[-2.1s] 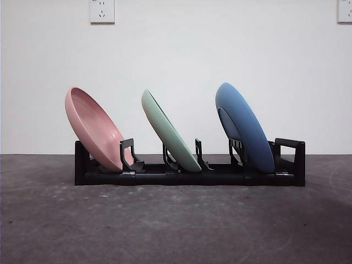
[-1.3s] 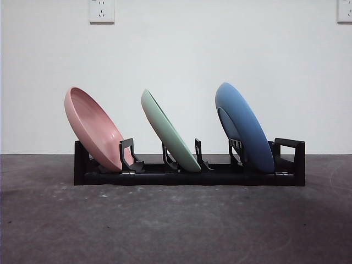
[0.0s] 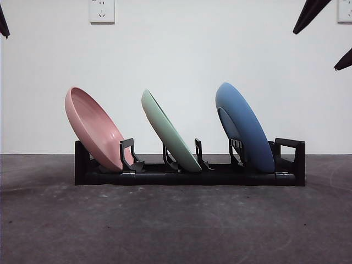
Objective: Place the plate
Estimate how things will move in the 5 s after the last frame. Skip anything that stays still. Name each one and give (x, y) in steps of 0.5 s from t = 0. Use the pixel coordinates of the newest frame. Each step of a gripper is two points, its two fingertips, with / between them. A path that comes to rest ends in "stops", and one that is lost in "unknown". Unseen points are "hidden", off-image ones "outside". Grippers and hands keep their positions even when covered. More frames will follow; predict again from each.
blue plate: (245, 128) (245, 128) (245, 128) (245, 125) (251, 92) (279, 49) (325, 49) (319, 93) (275, 142) (227, 183) (206, 196)
left gripper: (0, 58)/(7, 37) (0, 57)/(9, 37) (0, 53)/(17, 32) stops
right gripper: (294, 34)/(335, 69) (267, 23)/(301, 52) (216, 55)/(241, 77) (213, 81)/(229, 88) (224, 54)/(230, 52) (254, 11)/(260, 10) (307, 9)/(313, 8) (301, 71)/(307, 69) (247, 133)/(254, 129) (193, 190)/(199, 184) (169, 211)/(176, 203)

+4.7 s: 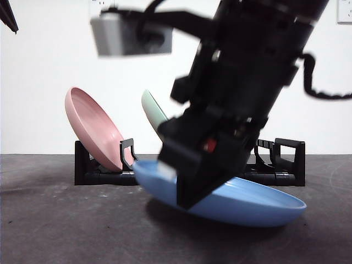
blue plate: (219, 194) (198, 197) (190, 207) stops
pink plate: (98, 129) (98, 129) (98, 129) (98, 129) (98, 129) (98, 129) (98, 129) (98, 129) (92, 122) (85, 104) (81, 79)
left gripper: (0, 53)/(17, 32) (0, 53)/(17, 32) (0, 53)/(17, 32) (2, 47)/(29, 26) (40, 43)/(79, 24) (58, 68)/(91, 71) (65, 84)/(90, 91) (70, 88)/(82, 92) (69, 83)/(73, 85) (63, 65)/(67, 68) (56, 40)/(59, 43)
right gripper: (184, 209)/(190, 201) (160, 213)/(168, 204) (144, 223)/(165, 200) (208, 55)/(233, 50) (295, 44)/(323, 50) (292, 43)/(319, 50) (291, 43)/(319, 50) (293, 45)/(320, 52) (294, 47)/(322, 53) stops

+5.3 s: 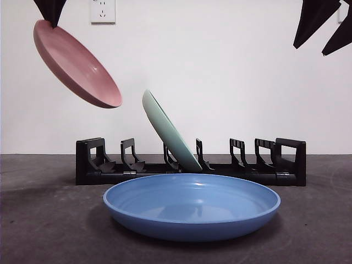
pink plate: (78, 64) (94, 34) (107, 3) hidden hidden (114, 31) (129, 112) (165, 171) (180, 184) (187, 194) (189, 198)
left gripper: (51, 25)/(54, 29) (61, 3)/(64, 5) outside outside outside outside (76, 68)/(82, 70) (106, 123)/(113, 123) (113, 147)/(119, 147) (111, 169)/(118, 168) (89, 122)/(111, 118)
right gripper: (295, 48)/(323, 55) (297, 51)/(325, 57) (298, 52)/(326, 58) (299, 52)/(327, 59) (299, 52)/(327, 59) (299, 53)/(328, 60) (299, 53)/(328, 60) (299, 53)/(328, 60) (300, 53)/(328, 61) (300, 53)/(328, 61) (293, 53)/(322, 62)

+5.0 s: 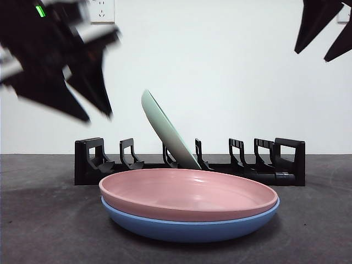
green plate: (171, 131) (171, 131) (171, 131) (170, 131) (169, 119) (166, 79) (149, 38) (144, 28) (171, 37) (173, 87) (174, 144)
right gripper: (296, 53)/(326, 61) (209, 52)/(232, 76) (156, 65)/(177, 86) (134, 80)/(150, 92) (140, 81)/(147, 81) (139, 43)/(145, 43) (135, 16)/(141, 16) outside (144, 7)/(150, 5) (137, 70)/(144, 66) (138, 138)/(144, 132)

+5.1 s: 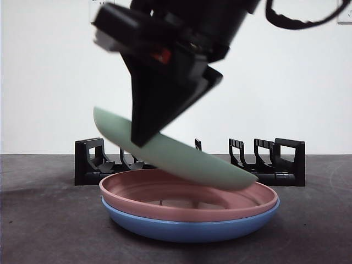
green plate: (174, 151) (188, 171) (187, 178) (191, 190) stops
right gripper: (138, 146)/(145, 140) (155, 171)/(160, 164) (155, 186)/(161, 179) (148, 195)/(165, 176) (172, 45)/(193, 39) (276, 58)/(292, 52) (313, 51)/(316, 50) (315, 50)/(317, 48) (315, 50)/(318, 49) (314, 49)/(316, 48) (329, 38)/(332, 37)

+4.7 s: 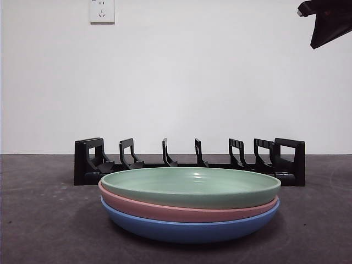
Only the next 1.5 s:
right gripper: (313, 49)/(316, 48) (338, 32)/(341, 31) outside outside

